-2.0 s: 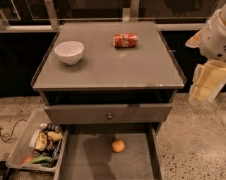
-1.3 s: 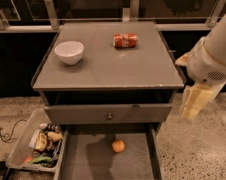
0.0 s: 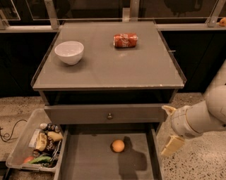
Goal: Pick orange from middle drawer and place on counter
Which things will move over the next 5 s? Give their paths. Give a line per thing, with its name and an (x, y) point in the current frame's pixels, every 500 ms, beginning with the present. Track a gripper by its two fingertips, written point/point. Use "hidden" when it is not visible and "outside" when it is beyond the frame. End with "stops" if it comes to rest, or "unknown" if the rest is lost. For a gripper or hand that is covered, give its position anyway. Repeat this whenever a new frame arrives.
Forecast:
robot gripper: (162, 107)/(163, 155) (158, 110)/(158, 159) (153, 113)/(153, 162) (144, 118)/(140, 164) (139, 121)/(133, 163) (134, 124)/(128, 165) (127, 127)/(122, 167) (122, 130)/(118, 168) (120, 130)/(117, 167) (122, 129)/(118, 163) (121, 129)/(116, 162)

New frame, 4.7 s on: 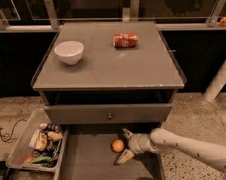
orange: (118, 146) (118, 146) (118, 146) (118, 146) (118, 146) (118, 146) (117, 147) (120, 145) (128, 142) (144, 135) (154, 120)
robot gripper: (123, 129)/(118, 162) (121, 128)/(115, 161) (118, 130)/(113, 160) (116, 133)/(112, 157) (115, 136)/(112, 153) (114, 139)/(111, 151) (112, 140)/(110, 152) (116, 138)/(113, 150) (123, 134)/(120, 148) (139, 126)/(135, 140) (148, 111)/(144, 126)

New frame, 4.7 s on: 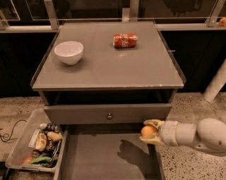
orange: (149, 132) (156, 114) (164, 97) (158, 83) (152, 70) (145, 55) (141, 48) (138, 48) (133, 53) (131, 58) (131, 59)
robot gripper: (144, 123)/(140, 138) (150, 104)/(147, 121) (156, 86)/(153, 103) (150, 73)/(148, 91) (144, 59)/(142, 79) (137, 44)/(136, 65) (134, 37)/(132, 56) (132, 38)/(130, 55) (127, 44)/(125, 60) (126, 49)/(123, 64) (125, 50)/(123, 65)

